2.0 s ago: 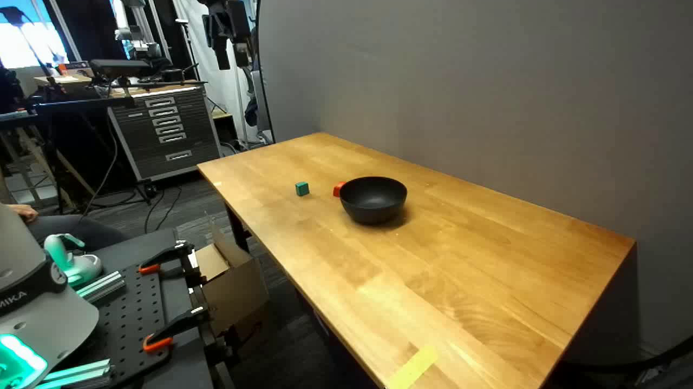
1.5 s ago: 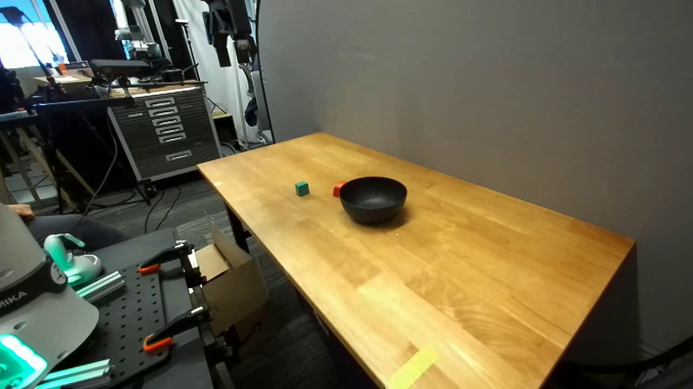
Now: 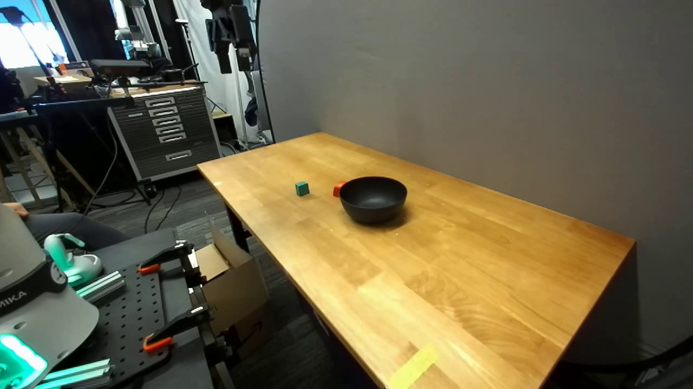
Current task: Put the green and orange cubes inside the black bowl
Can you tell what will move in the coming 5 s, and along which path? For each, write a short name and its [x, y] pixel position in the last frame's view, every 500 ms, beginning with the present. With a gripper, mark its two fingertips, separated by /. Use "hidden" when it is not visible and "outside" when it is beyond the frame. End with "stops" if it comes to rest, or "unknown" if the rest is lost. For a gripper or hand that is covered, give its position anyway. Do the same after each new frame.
green cube: [302, 188] [302, 188] [302, 188] [302, 188] [302, 188] [302, 188] [302, 188] [303, 186] [304, 182] [316, 167] [349, 180]
gripper: [246, 71]/[229, 74] [271, 106]/[251, 104] [301, 134]/[281, 128] [313, 155]/[292, 146] [307, 171]/[286, 160] [306, 179]/[285, 169] [310, 188]/[290, 178] [311, 197]/[294, 189] [306, 194]/[300, 191] [318, 172]/[311, 170] [345, 157]/[339, 158]

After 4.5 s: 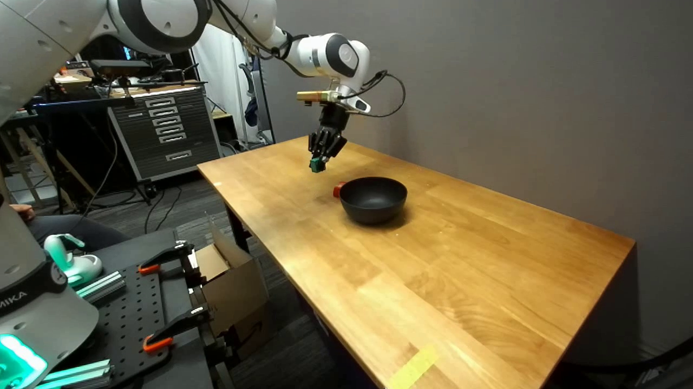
green cube: [317, 165] [351, 181] [384, 197] [386, 201] stops
gripper: [320, 170]/[313, 168] [346, 158]/[340, 159] [359, 169]/[344, 171] [378, 139]/[352, 140] [374, 134]/[350, 128] [374, 132]/[352, 126] [368, 136]/[352, 130] [360, 152]/[347, 146] [350, 174]/[340, 167] [332, 201]/[324, 191] [331, 205]/[321, 195]

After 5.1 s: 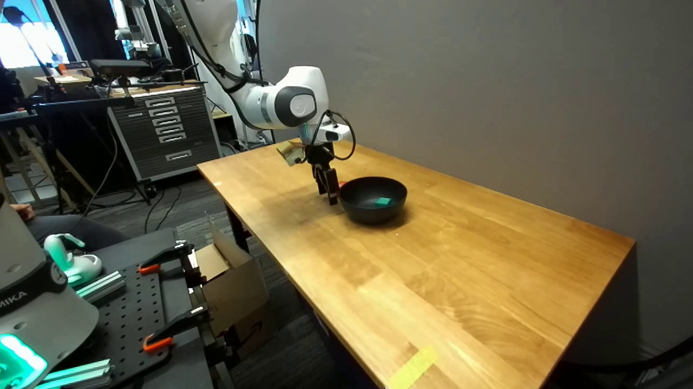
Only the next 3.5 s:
orange cube: [340, 190] [340, 190] [341, 189] [345, 188] [353, 177] [369, 188] [381, 203] [387, 202]
gripper: [333, 203]/[323, 194] [340, 198]/[328, 189] [350, 195]/[338, 189] [353, 193]/[346, 189] [361, 181]/[355, 178] [382, 167]/[376, 166] [373, 166]/[363, 163] [332, 156]/[322, 146]

